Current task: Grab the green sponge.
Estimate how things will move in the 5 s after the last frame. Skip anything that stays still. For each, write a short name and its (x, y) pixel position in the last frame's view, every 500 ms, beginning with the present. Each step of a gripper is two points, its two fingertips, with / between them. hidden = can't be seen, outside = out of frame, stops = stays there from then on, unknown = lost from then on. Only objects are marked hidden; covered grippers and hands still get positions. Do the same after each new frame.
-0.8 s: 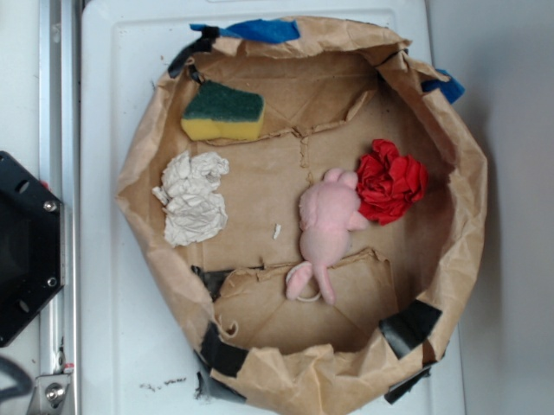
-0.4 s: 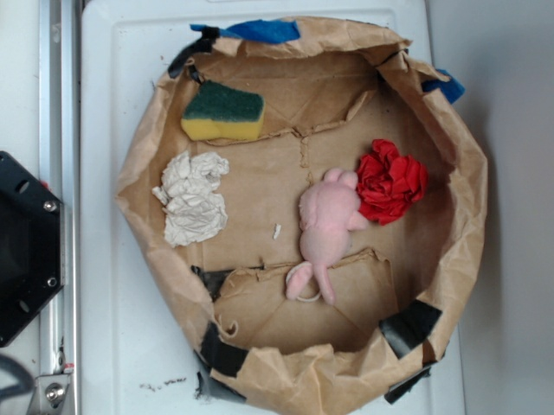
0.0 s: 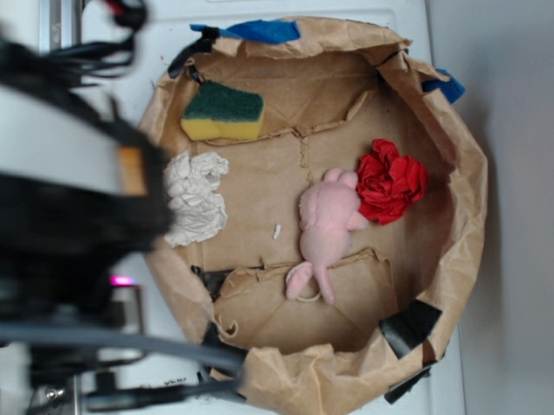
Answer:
robot's right gripper: (118, 184)/(119, 325) (339, 163)/(303, 260) (369, 130)/(333, 208) (349, 133)/(310, 208) (338, 135)/(296, 209) (305, 131)/(259, 209) (305, 132)/(256, 217) (296, 132)/(247, 214) (291, 129)/(243, 206) (281, 113)/(240, 194) (285, 103)/(258, 189)

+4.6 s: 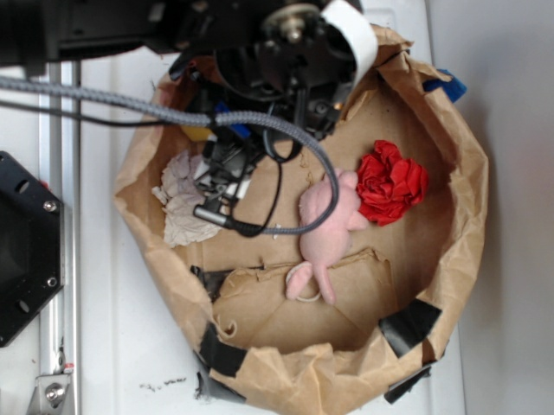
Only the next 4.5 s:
green and yellow sponge: (222, 112) (222, 112) (222, 112) (222, 112) hidden hidden (223, 112) (219, 112) (224, 117) (258, 142)
crumpled white paper: (192, 198) (193, 197) (193, 197) (195, 196) (200, 193) (203, 189) (203, 195) (202, 198) stops
robot's right gripper: (280, 109)/(244, 191) (286, 104)/(260, 189) (294, 103)/(270, 183) (281, 107)/(256, 185) (277, 95)/(253, 171) (278, 87)/(251, 161) (277, 93)/(248, 161) (268, 112)/(249, 157) (267, 114)/(249, 160) (327, 135)/(314, 196)

